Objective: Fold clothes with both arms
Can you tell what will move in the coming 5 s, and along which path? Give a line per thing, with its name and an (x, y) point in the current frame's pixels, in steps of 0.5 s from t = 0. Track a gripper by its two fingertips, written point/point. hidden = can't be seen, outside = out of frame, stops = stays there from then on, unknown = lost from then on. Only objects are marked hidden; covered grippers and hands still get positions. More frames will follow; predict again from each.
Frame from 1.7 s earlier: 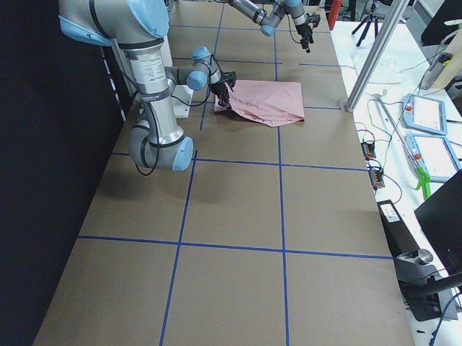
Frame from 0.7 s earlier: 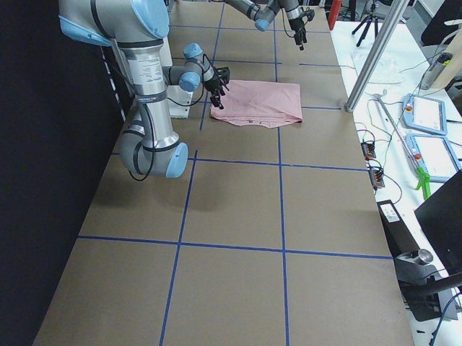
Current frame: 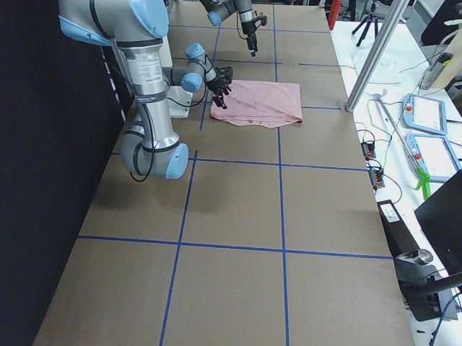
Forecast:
robot's left gripper: (256, 55)/(254, 59) (231, 70)/(230, 76) (223, 78)/(222, 83) (220, 81)/(219, 85) stops
robot's right gripper: (228, 96)/(226, 109) (229, 96)/(227, 109) (229, 96)/(227, 109) (229, 96)/(227, 109) (229, 96)/(227, 109) (229, 97)/(227, 109) (231, 101)/(227, 113) (231, 108)/(227, 117) (229, 111)/(225, 118) stops

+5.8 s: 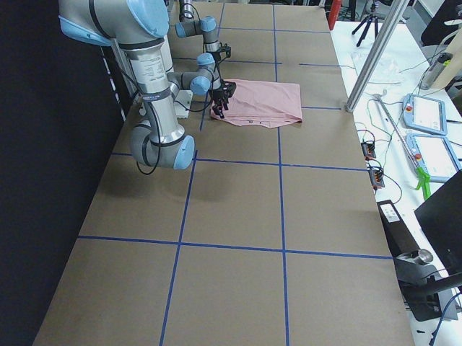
robot's left gripper: (219, 84)/(219, 84) (219, 84)/(219, 84) (219, 84)/(219, 84) (219, 84)/(219, 84) (219, 84)/(219, 84) (217, 77)/(217, 77) (211, 58)/(211, 58) (222, 63)/(222, 63) (247, 68)/(247, 69) (288, 71)/(288, 73) (296, 58)/(293, 65)
robot's right gripper: (227, 111)/(223, 118) (220, 109)/(217, 117) (218, 112)/(215, 118) (217, 114)/(216, 117) (218, 114)/(217, 114) (218, 103)/(217, 104) (212, 90)/(212, 91) (220, 94)/(219, 94) (248, 102)/(247, 103) (286, 109)/(285, 112) (302, 100)/(302, 112)

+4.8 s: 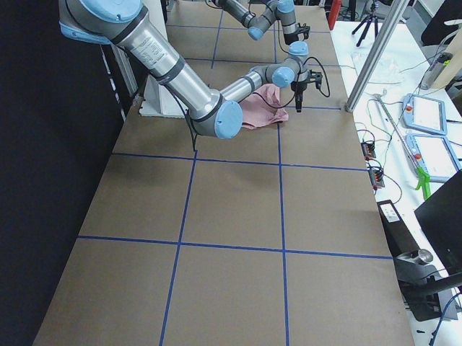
robot's left gripper: (296, 62)/(294, 68) (296, 46)/(291, 54) (299, 14)/(292, 22) outside outside outside stops
robot's right gripper: (299, 103)/(299, 112) (303, 107)/(304, 120) (302, 140)/(307, 156) (280, 192)/(284, 214) (229, 239)/(226, 265) (224, 231)/(219, 257) (238, 216)/(236, 241) (244, 216)/(242, 241) (242, 221)/(239, 246) stops

